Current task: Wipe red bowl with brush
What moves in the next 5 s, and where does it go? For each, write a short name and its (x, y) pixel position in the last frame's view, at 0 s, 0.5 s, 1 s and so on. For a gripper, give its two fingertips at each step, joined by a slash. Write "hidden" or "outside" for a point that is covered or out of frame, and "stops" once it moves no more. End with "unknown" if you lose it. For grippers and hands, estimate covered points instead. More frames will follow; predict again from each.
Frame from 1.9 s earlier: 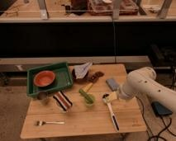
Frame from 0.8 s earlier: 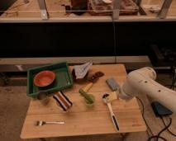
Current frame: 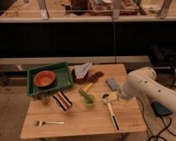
robot's right gripper: (125, 100)/(108, 101) (125, 100)/(108, 101) (125, 100)/(108, 101) (125, 102)/(107, 103) (127, 114)/(109, 117) (127, 120)/(109, 123) (123, 121)/(110, 124) (117, 121)/(109, 124) (117, 120)/(108, 123) (123, 117)/(104, 122) (122, 119)/(104, 124)

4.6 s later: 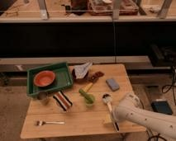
white dish brush: (111, 111) (110, 111) (110, 112) (109, 112) (109, 112) (109, 112) (110, 112) (111, 111) (110, 109) (109, 106) (114, 102)
robot's right gripper: (123, 118)/(105, 122) (122, 119)/(104, 124) (118, 121)/(108, 123) (114, 122)/(113, 122) (114, 122)/(113, 122) (114, 122)/(113, 122) (114, 121)/(113, 122) (115, 120)/(114, 120) (116, 117)/(114, 117) (114, 113)/(113, 113) (119, 108)/(118, 109)

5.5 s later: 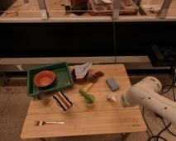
white dish brush: (118, 100) (121, 99) (121, 97) (122, 94) (121, 90) (112, 83) (102, 75) (88, 72) (74, 72) (74, 73) (66, 70)
robot's right gripper: (122, 104)/(121, 104) (123, 102)/(121, 103) (122, 101)/(121, 101) (124, 97)/(122, 97) (123, 93)/(122, 93) (116, 87)/(115, 87) (105, 75)/(104, 75) (91, 69)/(90, 70) (77, 69)/(76, 70) (77, 69)/(76, 70) (71, 66)/(70, 67)

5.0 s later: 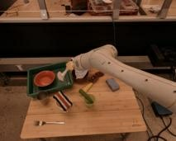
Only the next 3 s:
white dish brush: (66, 70) (56, 64) (49, 64) (46, 67) (46, 69) (46, 71) (45, 72)
robot's right gripper: (71, 66)/(70, 67) (62, 59)/(61, 59) (53, 59)/(52, 59) (49, 61)/(48, 62) (49, 65)/(48, 66) stops

